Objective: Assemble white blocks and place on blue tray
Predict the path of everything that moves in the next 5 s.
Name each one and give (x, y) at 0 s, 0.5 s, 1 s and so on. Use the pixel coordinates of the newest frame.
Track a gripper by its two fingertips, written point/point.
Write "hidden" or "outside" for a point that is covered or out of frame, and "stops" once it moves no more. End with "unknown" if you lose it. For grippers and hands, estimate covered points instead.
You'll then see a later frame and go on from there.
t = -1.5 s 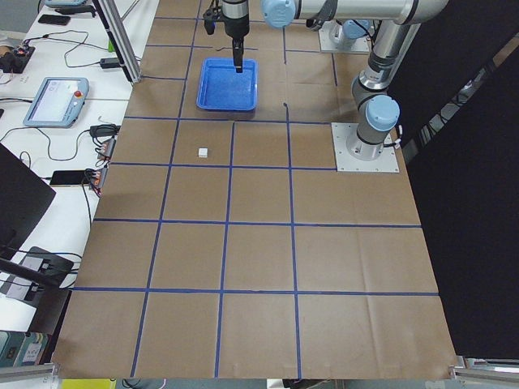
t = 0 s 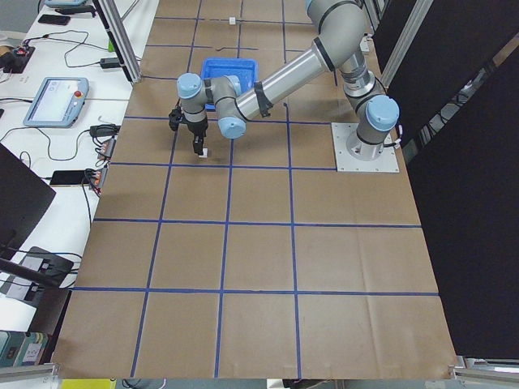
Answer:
white block: (203, 152) (202, 147) (202, 142) (202, 136) (214, 105) (224, 84) (230, 83) (233, 87) stops
robot's left gripper: (202, 154)/(204, 137) (203, 159)/(205, 144) (203, 156)/(204, 149) (202, 139)/(204, 133) (209, 101)/(214, 97) (221, 85)/(228, 84) (228, 85)/(235, 86) (231, 89)/(238, 90) (231, 90)/(238, 90) (225, 86)/(240, 86) (227, 73)/(243, 71)
robot's right gripper: outside outside outside (238, 12)/(223, 12) (241, 18)/(226, 18) (241, 21)/(225, 21) (239, 22)/(224, 22) (236, 22)/(227, 22) (232, 21)/(226, 21) (229, 15)/(222, 14) (225, 20)/(219, 20)

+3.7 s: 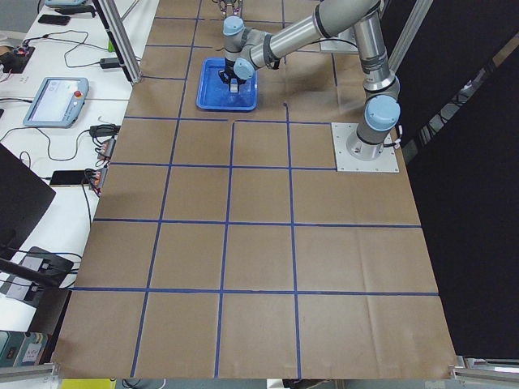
white block: hidden hidden hidden hidden (217, 47) (223, 56) (231, 71) (233, 78) (232, 81) stops
robot's left gripper: (231, 90)/(238, 90) (230, 90)/(239, 90) (224, 82)/(240, 82) (230, 67)/(246, 65) (237, 60)/(256, 54) (237, 58)/(251, 45) (238, 56)/(241, 39) (240, 55)/(237, 37) stops
robot's right gripper: (235, 23)/(227, 22) (231, 19)/(225, 18) (227, 15)/(221, 15) (225, 24)/(218, 24) (223, 41)/(216, 41) (227, 62)/(221, 61) (237, 74)/(231, 74) (238, 78)/(231, 78) (237, 82)/(230, 81) stops

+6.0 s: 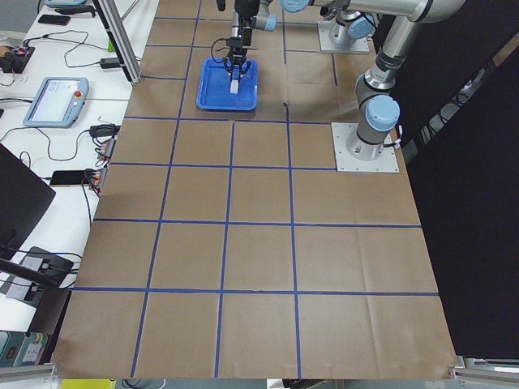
robot's right gripper: (239, 84)/(233, 83) (239, 85)/(233, 84) (240, 85)/(233, 84) (240, 85)/(232, 83) (241, 84)/(230, 82) (235, 72)/(219, 68) (234, 54)/(223, 48) (234, 31)/(227, 23) (236, 2)/outside outside outside

